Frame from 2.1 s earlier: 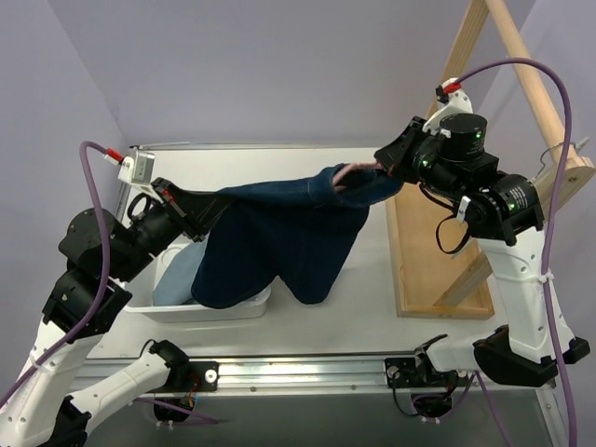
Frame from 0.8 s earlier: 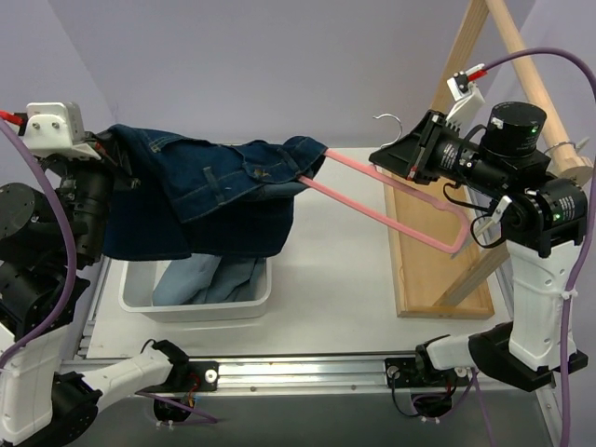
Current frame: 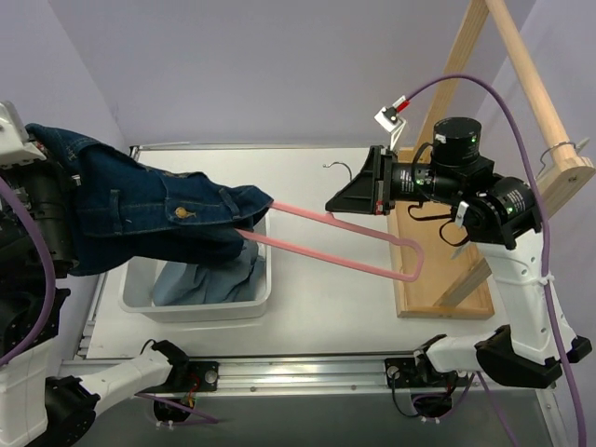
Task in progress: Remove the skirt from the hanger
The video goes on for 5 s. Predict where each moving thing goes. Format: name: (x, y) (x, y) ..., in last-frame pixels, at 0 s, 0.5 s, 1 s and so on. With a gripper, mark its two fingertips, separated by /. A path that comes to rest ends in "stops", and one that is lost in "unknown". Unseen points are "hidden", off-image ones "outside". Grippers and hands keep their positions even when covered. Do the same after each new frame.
dark blue denim skirt: (149, 205) (191, 233) (220, 248) (223, 252) (224, 254) (225, 255) (223, 255) (222, 256) (214, 255) (210, 257) (210, 260)
pink plastic hanger: (326, 238) (337, 257) (333, 262) (322, 261) (321, 263) (323, 265) (321, 263) (323, 263) (334, 270) (340, 263) (339, 263)
robot's left gripper: (33, 123)/(33, 122) (115, 145)/(116, 145) (174, 205)/(175, 205) (167, 230)/(189, 224) (221, 213)/(240, 217) (242, 233)/(264, 239) (232, 247)/(256, 253) (244, 252)/(244, 252) (206, 241)/(206, 241) (195, 255)/(195, 255) (205, 270)/(205, 270)
robot's right gripper: (326, 202)/(326, 202) (328, 224)/(328, 224) (323, 231)/(323, 231) (301, 224)/(301, 224) (306, 228)/(306, 228) (308, 228)/(308, 228) (307, 226)/(307, 226) (308, 225)/(308, 225) (320, 230)/(320, 230) (324, 219)/(324, 219) (324, 220)/(324, 220)

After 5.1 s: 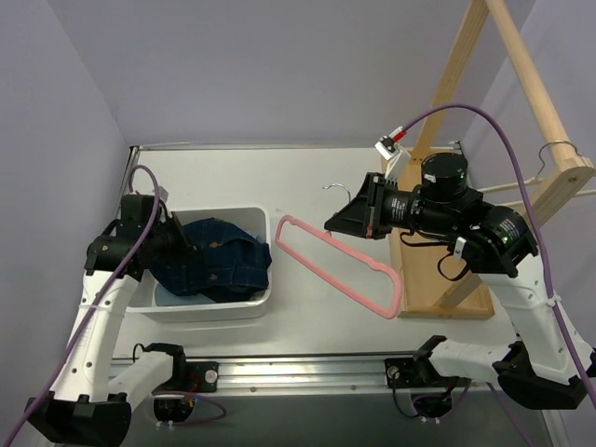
pink plastic hanger: (339, 264) (338, 262) (333, 258) (325, 245) (318, 224) (319, 218) (319, 218) (319, 218) (305, 216) (297, 215) (321, 197)
robot's left gripper: (200, 251)/(200, 251) (246, 254)/(246, 254) (223, 263)/(223, 263) (220, 223)/(231, 220) (268, 206)/(281, 211) (293, 221)/(312, 232) (298, 214)/(320, 227) (302, 215)/(326, 230) (301, 217)/(302, 217) (282, 214)/(283, 214) (269, 186)/(270, 187)
robot's right gripper: (324, 222)/(324, 222) (324, 221)/(324, 221) (325, 223)/(325, 223) (313, 202)/(313, 202) (323, 196)/(323, 196) (324, 192)/(324, 192) (323, 193)/(323, 193) (322, 193)/(322, 193) (323, 193)/(324, 194) (307, 188)/(334, 197) (334, 217)/(334, 217)

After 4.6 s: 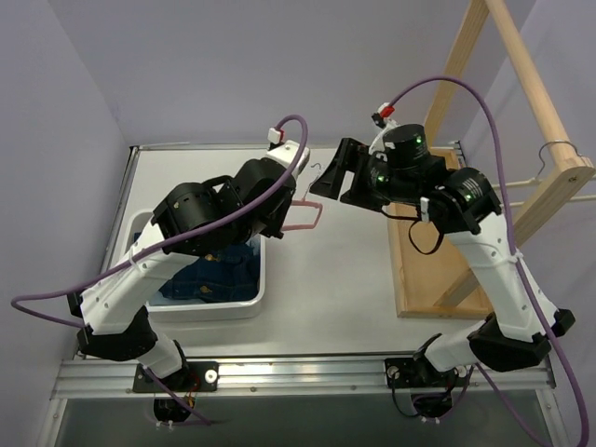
pink plastic hanger: (294, 214) (331, 191) (382, 172) (439, 162) (476, 166) (502, 171) (515, 174) (519, 179) stops
robot's left gripper: (278, 212)/(279, 212) (280, 177)/(281, 178) (347, 170)/(347, 170) (387, 151)/(388, 152) (419, 160)/(419, 161) (440, 158)/(440, 159) (450, 164)/(450, 164) (450, 167)/(451, 168) (443, 171)/(450, 176) (401, 155)/(421, 167) (337, 167)/(361, 183)
robot's right gripper: (311, 187)/(336, 195) (331, 230)/(331, 230) (337, 301)/(337, 301) (349, 322)/(349, 322) (347, 319)/(347, 319) (351, 317)/(351, 317) (354, 317)/(354, 317) (355, 317)/(355, 317) (357, 317)/(357, 317) (346, 314)/(362, 314) (329, 307)/(357, 305)

